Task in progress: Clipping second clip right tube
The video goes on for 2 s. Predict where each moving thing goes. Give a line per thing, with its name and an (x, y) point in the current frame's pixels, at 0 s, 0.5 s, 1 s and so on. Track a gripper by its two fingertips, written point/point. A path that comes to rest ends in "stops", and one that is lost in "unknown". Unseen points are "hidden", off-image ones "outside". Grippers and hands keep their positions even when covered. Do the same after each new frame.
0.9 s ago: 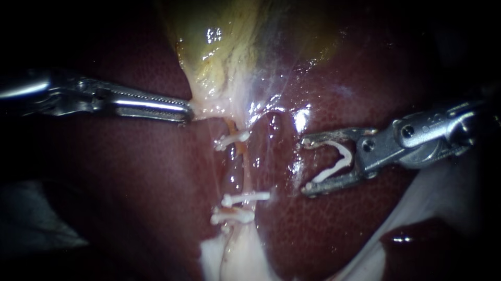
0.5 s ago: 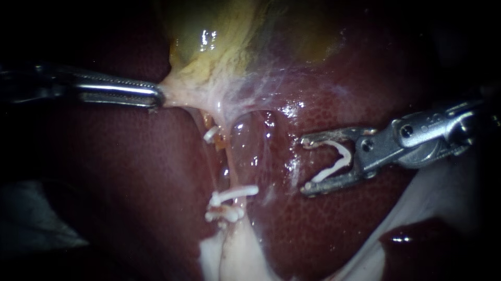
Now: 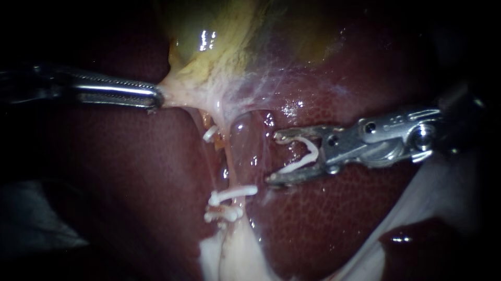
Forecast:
white surgical clip: (301, 156) (267, 161) (240, 178) (228, 194) (229, 196)
right gripper: (276, 136)/(268, 181) (245, 147)/(234, 183) (218, 168)/(210, 200) (201, 187)/(201, 218) (200, 189)/(201, 222)

